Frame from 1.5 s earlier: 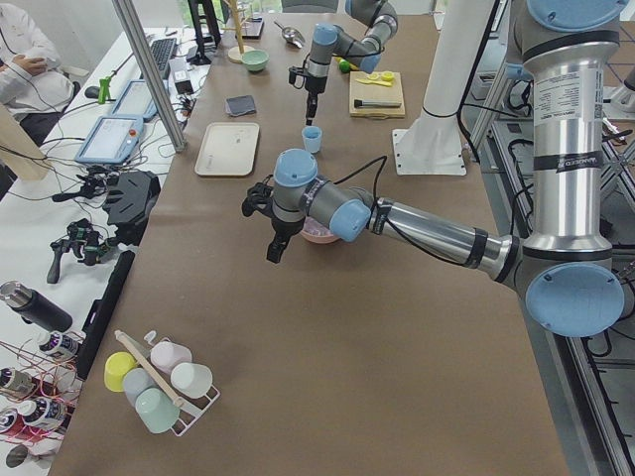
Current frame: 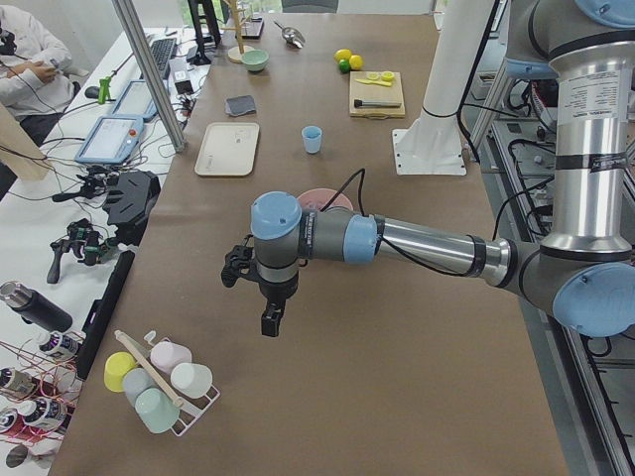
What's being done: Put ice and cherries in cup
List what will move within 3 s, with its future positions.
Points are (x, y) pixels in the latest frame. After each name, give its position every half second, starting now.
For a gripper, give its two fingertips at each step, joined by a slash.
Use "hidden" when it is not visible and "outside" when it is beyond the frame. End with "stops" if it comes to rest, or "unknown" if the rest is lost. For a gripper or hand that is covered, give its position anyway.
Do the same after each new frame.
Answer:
robot's left gripper: (274, 333)/(286, 300) (282, 328)/(290, 293) (289, 332)/(296, 297) (290, 334)/(297, 299) (290, 334)/(297, 299) (291, 338)/(298, 303) (297, 334)/(300, 297)

